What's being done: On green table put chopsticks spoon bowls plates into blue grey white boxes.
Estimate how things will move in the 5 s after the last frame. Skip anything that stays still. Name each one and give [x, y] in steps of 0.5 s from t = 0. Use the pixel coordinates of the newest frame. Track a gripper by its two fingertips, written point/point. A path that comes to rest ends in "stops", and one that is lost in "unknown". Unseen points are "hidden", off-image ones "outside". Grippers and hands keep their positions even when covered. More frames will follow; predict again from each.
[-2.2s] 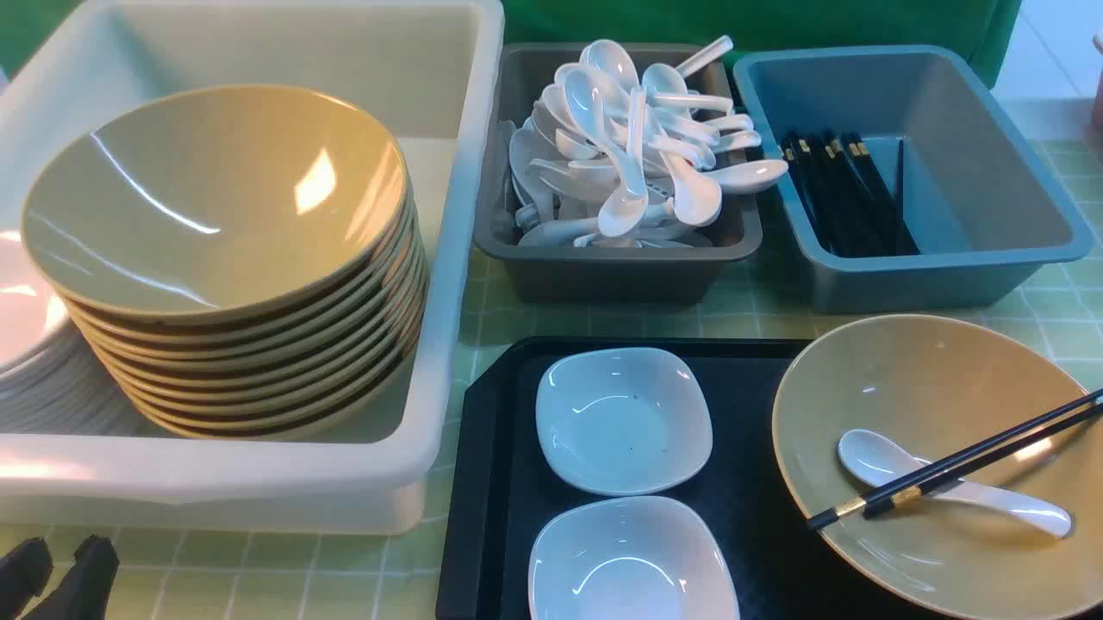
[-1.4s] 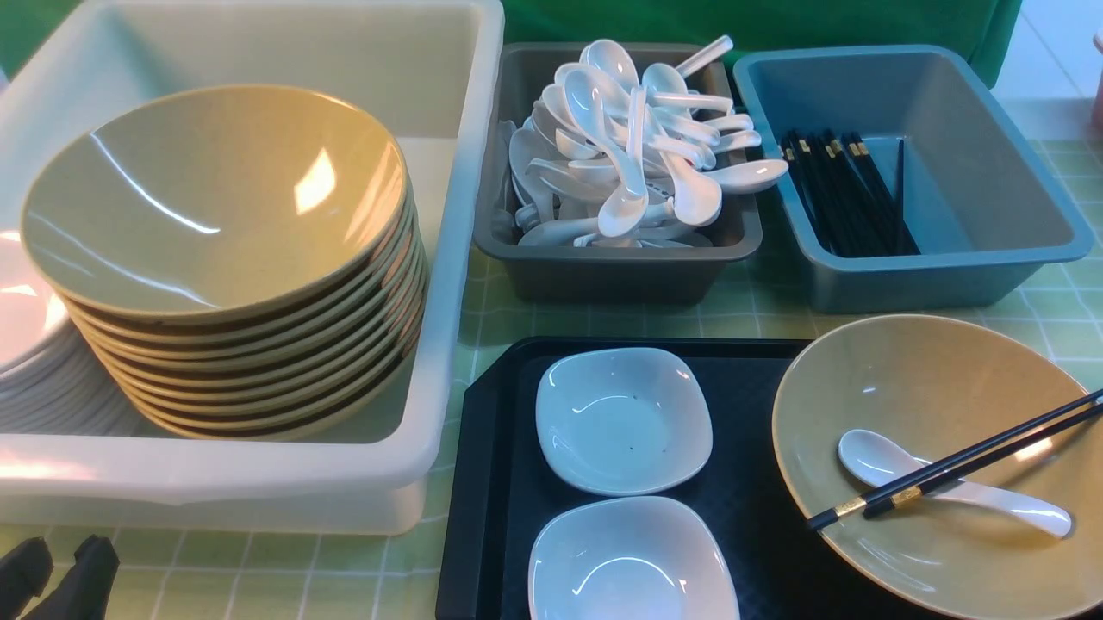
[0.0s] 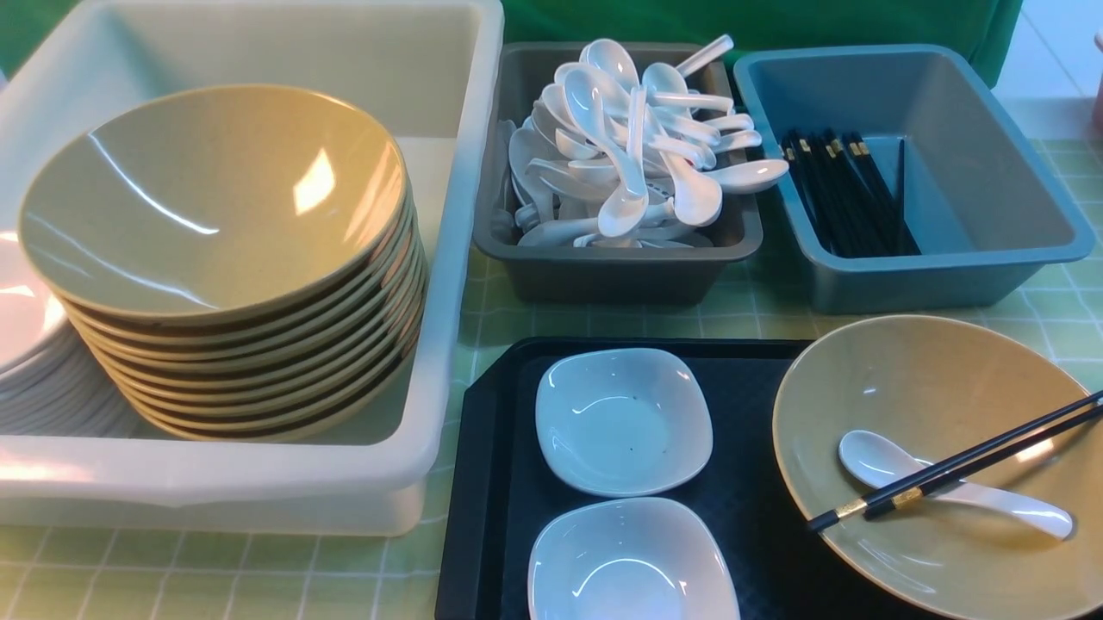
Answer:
black chopstick with gold band: [962, 455] [962, 455] [962, 455] [962, 455] [962, 455] [981, 446] [1008, 430] [1006, 412] [1005, 396] [987, 416] [984, 415]
black chopstick with gold band: [1006, 449] [1006, 449] [1006, 449] [1006, 449] [1006, 449] [1013, 458] [1019, 474] [1012, 473] [1005, 464] [1001, 480] [1001, 482]
robot's left gripper: outside outside [16, 314]/[60, 296] [270, 394]/[313, 402] [292, 398]/[333, 409] [298, 401]/[340, 413] [300, 412]/[341, 426] [300, 412]/[342, 425] [301, 412]/[342, 425] [303, 417]/[344, 430] [304, 424]/[345, 437]
robot's right gripper: outside outside outside [1049, 382]/outside [971, 359]/[1051, 408] [965, 392]/[1042, 435] [1000, 412]/[1008, 416] [989, 358]/[996, 362] [1003, 356]/[1011, 360] [973, 391]/[986, 397] [974, 380]/[1031, 402]

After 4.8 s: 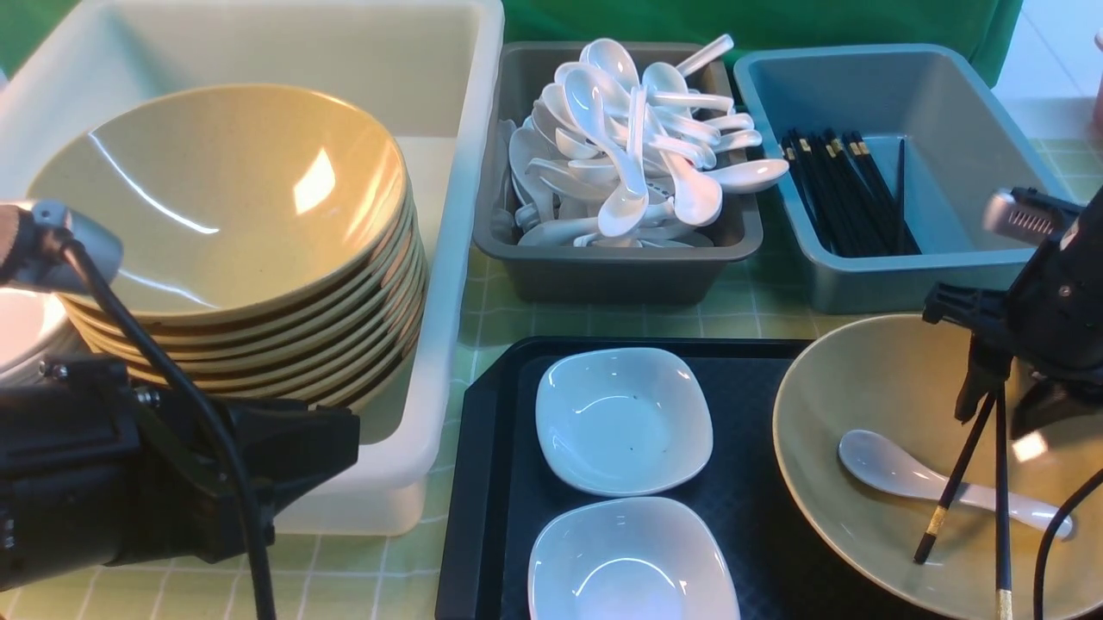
black chopstick with gold band: [984, 415] [984, 415] [989, 415] [989, 413] [986, 412] [979, 406] [979, 410] [975, 385] [957, 194] [913, 108] [875, 184]
black chopstick with gold band: [1001, 482] [1002, 482] [1011, 470] [1012, 436] [1000, 443] [995, 429] [987, 430] [973, 393] [954, 196] [910, 112] [890, 185]
robot's left gripper: [304, 423]/[345, 436] [304, 424]/[345, 437] [304, 424]/[345, 438] [305, 429]/[346, 443] [305, 429]/[346, 443] [305, 429]/[346, 443] [305, 431]/[346, 447] [305, 431]/[346, 447] [305, 431]/[346, 447] [314, 431]/[355, 447] [326, 452]/[366, 467]
robot's right gripper: [963, 387]/[1008, 406] [987, 389]/[1035, 407] [1004, 378]/[1011, 381] [1030, 365]/[1037, 369] [1014, 373]/[1041, 390] [956, 359]/[1025, 396] [962, 383]/[991, 398] [977, 376]/[986, 381] [983, 104]/[992, 109] [920, 76]/[927, 80] [887, 127]/[924, 141]

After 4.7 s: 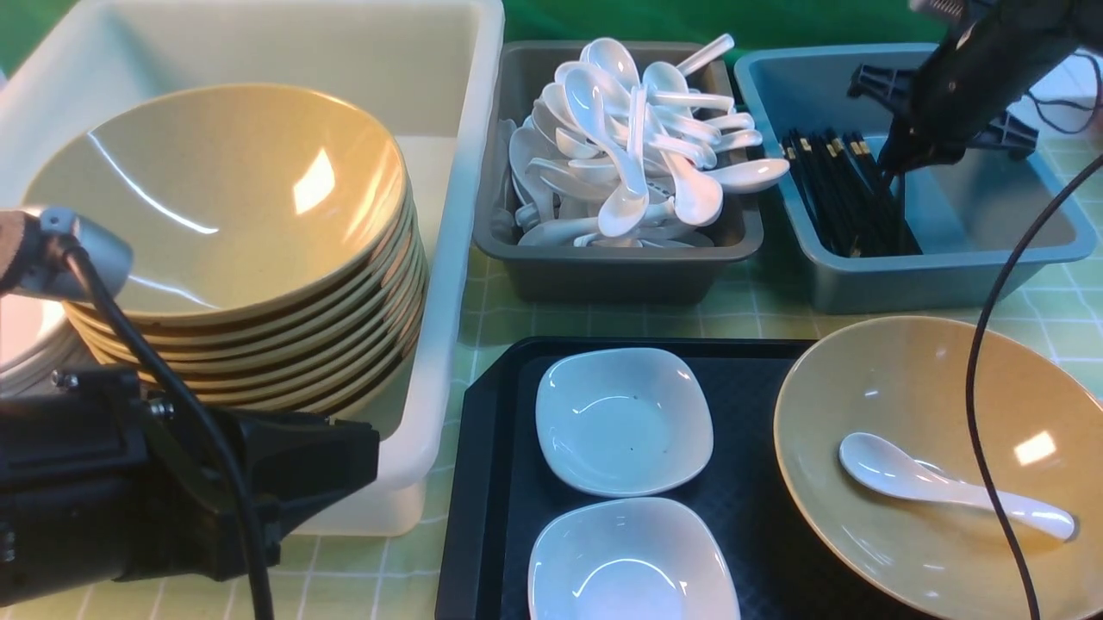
black chopstick with gold band: [884, 179] [867, 188] [850, 197] stops
black chopstick with gold band: [882, 183] [896, 187] [910, 191] [918, 196] stops
white soup spoon: [944, 484] [944, 484] [944, 484] [944, 484] [928, 424] [688, 108] [634, 91] [613, 126] stops
robot's left gripper: [324, 438]/[364, 453] [327, 455]/[366, 470] [324, 414]/[363, 445] [336, 425]/[371, 474] [332, 448]/[366, 499] [329, 445]/[363, 496] [326, 484]/[360, 533] [336, 441]/[371, 485] [469, 406]/[506, 425] [709, 432]/[782, 455] [769, 420]/[842, 432]
robot's right gripper: [892, 142]/[903, 147] [900, 66]/[958, 84] [913, 264]/[963, 228] [963, 492]/[991, 441] [970, 483]/[978, 470] [696, 95]/[709, 90] [621, 85]/[662, 83] outside outside outside outside

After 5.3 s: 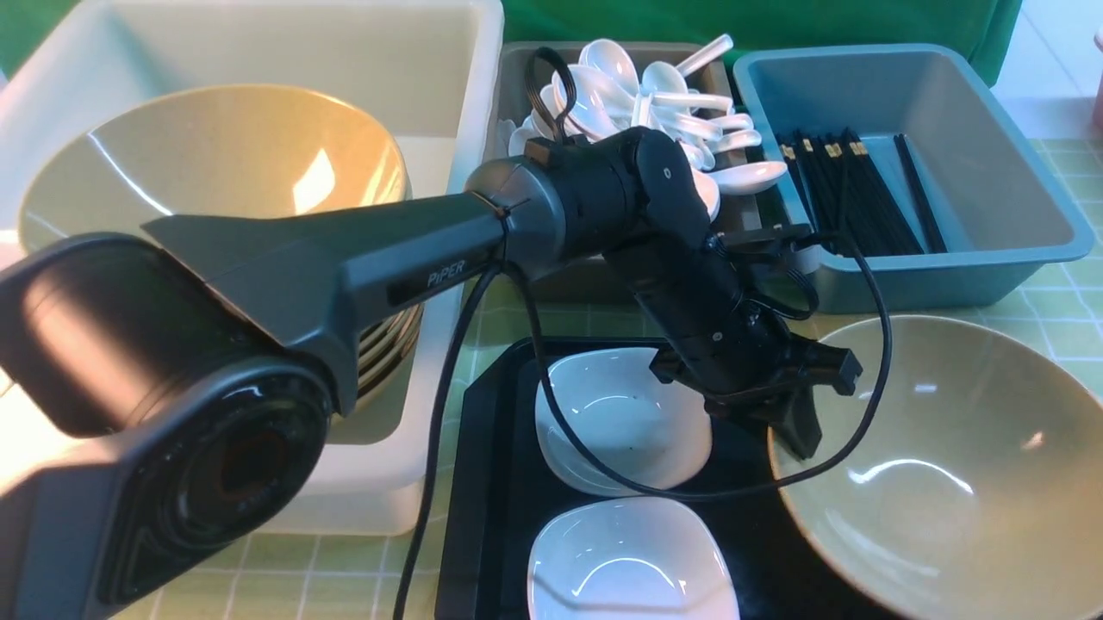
large tan bowl: [957, 475] [669, 359] [245, 142] [183, 124] [205, 188] stops
small white square dish: [624, 420] [624, 420] [624, 420] [624, 420] [624, 420] [624, 420] [624, 420] [634, 416] [768, 462] [884, 531] [889, 554]
robot's left gripper: [801, 445]/[808, 447] [668, 226]/[670, 226] [19, 185]/[22, 184] [39, 194]/[41, 191] [10, 234]/[75, 185] [141, 26]/[239, 22] [382, 503]/[432, 560] [389, 486]/[438, 539] [389, 486]/[439, 538] [423, 424]/[477, 466] [480, 437]/[533, 468]
robot's right gripper: outside outside [874, 211]/[878, 199] [716, 344]/[721, 326] [738, 337]/[747, 319] [797, 337]/[832, 327] [711, 392]/[749, 398] [688, 415]/[709, 418] [860, 372]/[865, 373] [973, 547]/[981, 549] [963, 507]/[1031, 509]

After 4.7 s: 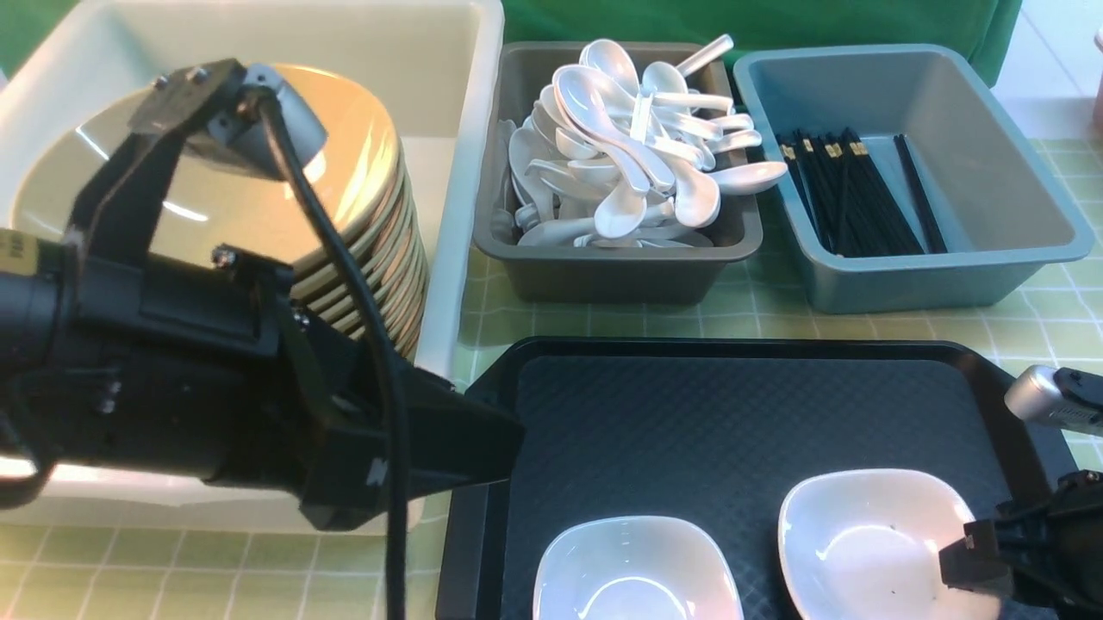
small white square dish: [889, 553] [889, 555] [889, 555] [879, 542] [720, 453] [339, 249] [32, 80] [0, 178] [0, 294] stops
robot's left gripper: [442, 407]/[498, 444] [525, 439]/[577, 466] [759, 461]/[818, 489] [785, 522]/[808, 531] [766, 323]/[768, 324] [181, 130]/[183, 129] outside outside outside outside outside
robot's right gripper: [968, 544]/[996, 550] [992, 471]/[1066, 453] [1051, 530]/outside [1080, 561]/outside [1063, 521]/outside [890, 276]/[891, 269] [680, 400]/[681, 394] [672, 355]/[673, 347] [665, 313]/[667, 304] [665, 312]/[667, 302] [799, 304]/[805, 288]

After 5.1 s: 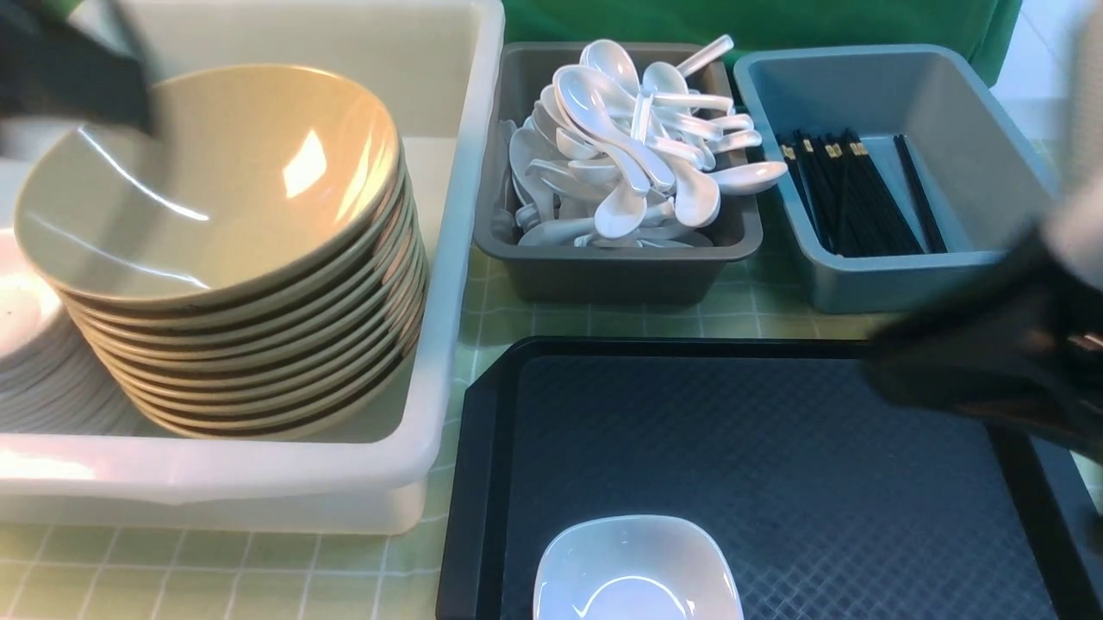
small white square dish: [638, 599] [638, 599] [638, 599] [638, 599] [638, 592] [514, 399] [59, 52] hidden [0, 286] stops
robot's left gripper: [25, 131]/[150, 114] [519, 457]/[576, 517] [606, 471]/[627, 530] [601, 535]/[605, 590] [603, 577]/[604, 582] [525, 311]/[526, 313] outside outside outside outside [29, 114]/[135, 113]
robot's right gripper: [868, 317]/[875, 299] [993, 479]/[1003, 459] [997, 493]/[1008, 469] [1001, 507]/[1012, 480] [1002, 515]/[1014, 484] [955, 447]/[967, 413] [652, 391]/[656, 357] [608, 391]/[612, 357] [611, 396]/[614, 362] [641, 373]/[646, 339] [954, 172]/[976, 161]

